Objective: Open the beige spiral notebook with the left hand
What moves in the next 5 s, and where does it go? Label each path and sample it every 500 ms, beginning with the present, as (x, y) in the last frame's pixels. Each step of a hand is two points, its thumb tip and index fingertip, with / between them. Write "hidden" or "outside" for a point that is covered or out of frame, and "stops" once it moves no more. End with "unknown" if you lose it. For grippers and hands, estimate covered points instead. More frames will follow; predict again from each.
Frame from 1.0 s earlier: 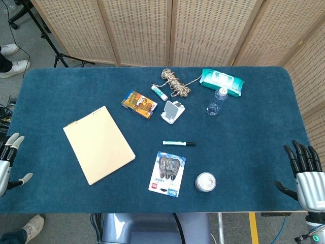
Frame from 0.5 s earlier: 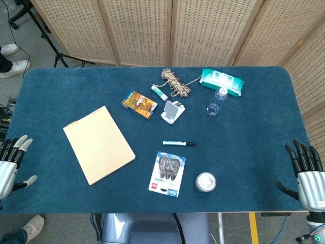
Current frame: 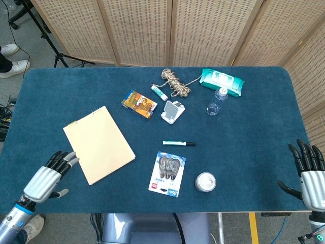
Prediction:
beige spiral notebook: (99, 144) (99, 144) (99, 144) (99, 144) (99, 143) (100, 141) (100, 140) (100, 140) (99, 147) (99, 146) (91, 140)
left robot hand: (68, 191)/(78, 159) (87, 194)/(97, 173) (89, 190)/(97, 173) (91, 185)/(97, 171) (91, 184)/(96, 171) (91, 180)/(92, 178) (91, 178)/(90, 177) (91, 179)/(91, 177) (92, 187)/(92, 185) (71, 160)/(70, 158) (45, 121)/(43, 119)

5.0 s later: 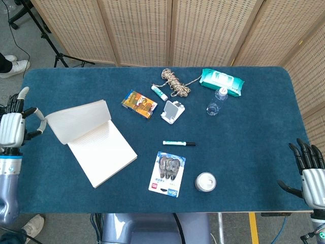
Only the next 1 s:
beige spiral notebook: (91, 140) (75, 119) (85, 128)
left robot hand: (45, 121)/(43, 119) (15, 96)/(13, 94) (30, 106)/(7, 71)
right robot hand: (279, 181)/(290, 144) (276, 180)/(285, 144) (273, 180)/(280, 144)

